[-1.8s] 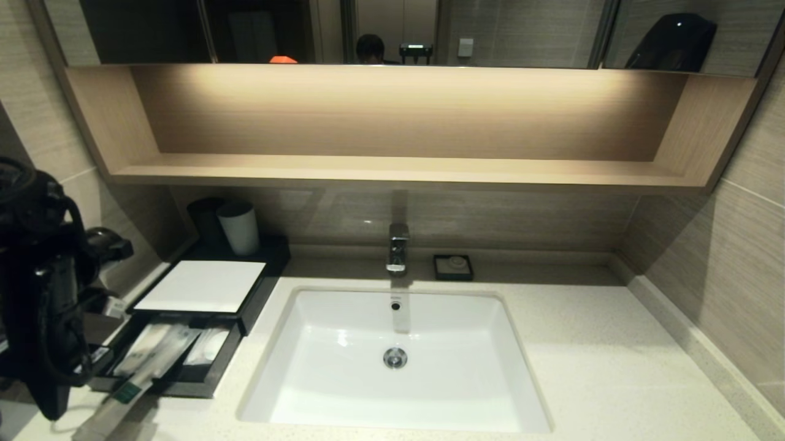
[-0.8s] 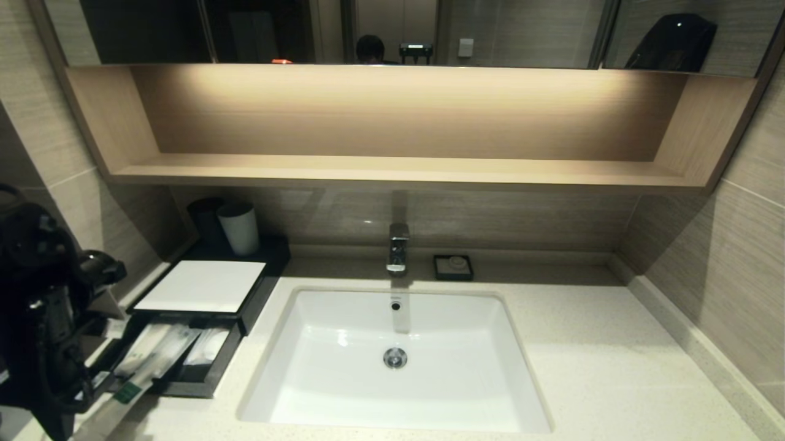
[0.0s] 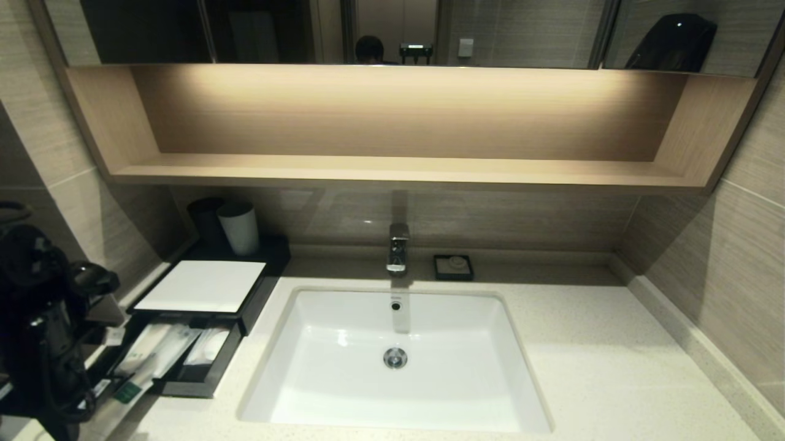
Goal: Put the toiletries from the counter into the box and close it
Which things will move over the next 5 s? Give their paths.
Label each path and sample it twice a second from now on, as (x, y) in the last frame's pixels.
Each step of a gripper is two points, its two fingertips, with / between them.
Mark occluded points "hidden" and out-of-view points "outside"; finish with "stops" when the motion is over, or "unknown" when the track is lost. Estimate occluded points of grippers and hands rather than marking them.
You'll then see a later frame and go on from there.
clear toiletry packet with green label: (133, 386) (133, 386) (133, 386) (133, 386) (135, 382) (140, 378) (148, 371) (154, 366) (157, 363) stops
robot's left gripper: outside outside outside outside outside (81, 439)/(83, 439) (96, 429)/(98, 429) (103, 419)/(105, 419) (113, 408)/(115, 408) (122, 399)/(123, 399) (126, 393)/(128, 393)

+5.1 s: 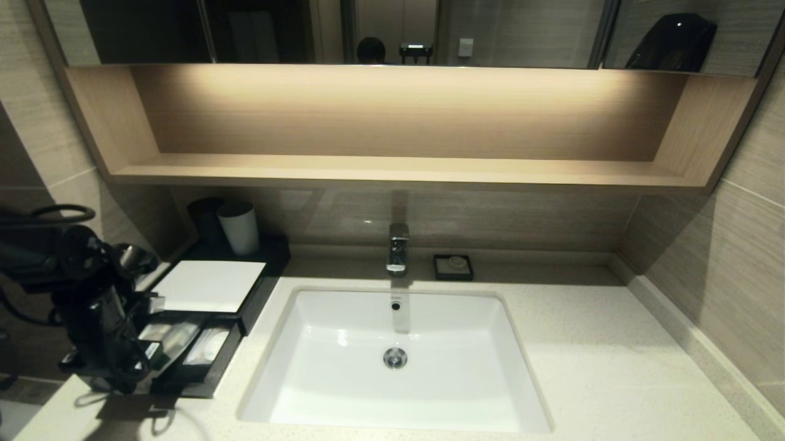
robot's left gripper: (127, 392)/(129, 392) (134, 381)/(135, 381) (137, 381)/(139, 381) (147, 372)/(149, 372) (156, 363)/(157, 363) (156, 356)/(158, 356) (140, 371)/(141, 372) (132, 388)/(134, 388) (140, 381)/(141, 382) (145, 376)/(146, 376) (151, 366)/(152, 366)

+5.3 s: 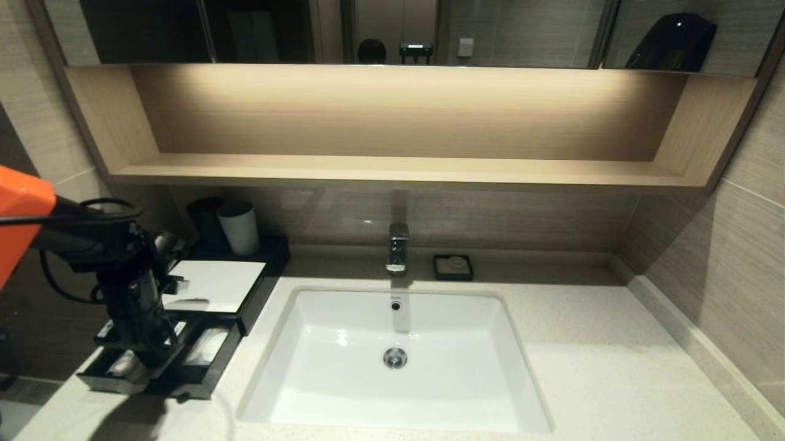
robot's left gripper: (152, 366)/(153, 366) (158, 357)/(160, 357) (164, 350)/(166, 350) (173, 342)/(175, 342) (171, 336)/(173, 336) (148, 343)/(149, 344) (110, 386)/(111, 386) (97, 403)/(99, 403) (79, 411)/(81, 411) (84, 409)/(86, 409) (93, 402)/(94, 401)

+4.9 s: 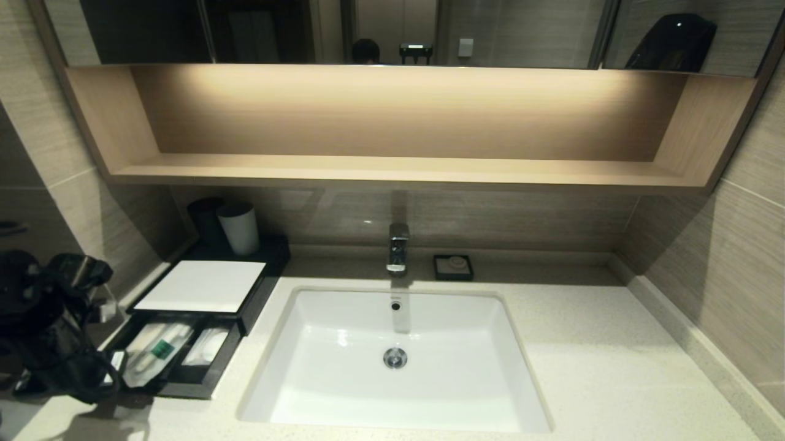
clear toiletry packet with green label: (158, 353) (158, 353) (163, 346) (168, 339) (174, 332) hidden hidden hidden hidden hidden hidden
black box drawer: (161, 358) (161, 358) (165, 351) (169, 343) (175, 334) (181, 325) (188, 315) (195, 306) stops
robot's left gripper: (91, 403)/(93, 403) (99, 393)/(101, 393) (107, 381)/(109, 381) (116, 370)/(118, 370) (123, 360)/(125, 360) (134, 352)/(136, 352) (143, 340)/(144, 340) (148, 330)/(149, 330) (152, 323)/(154, 323) (147, 323)/(149, 323) (132, 337)/(134, 337)

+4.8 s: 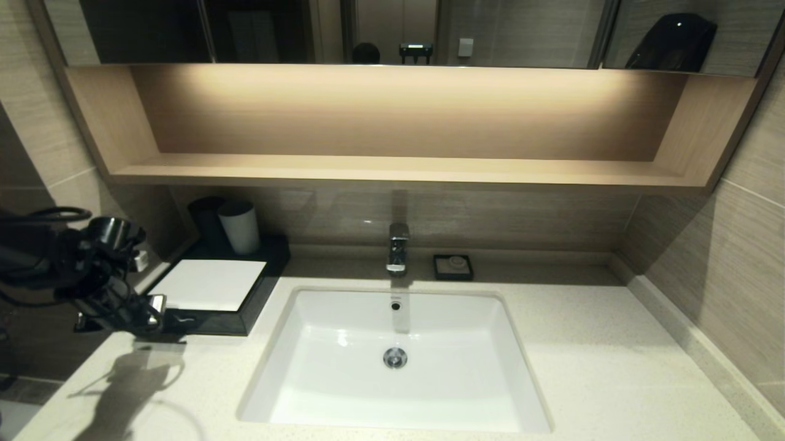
robot's left gripper: (140, 332)/(142, 332) (115, 334)/(117, 334) (103, 332)/(105, 332) (83, 328)/(85, 328) (42, 369)/(44, 369) (2, 419)/(5, 419) outside outside outside outside outside

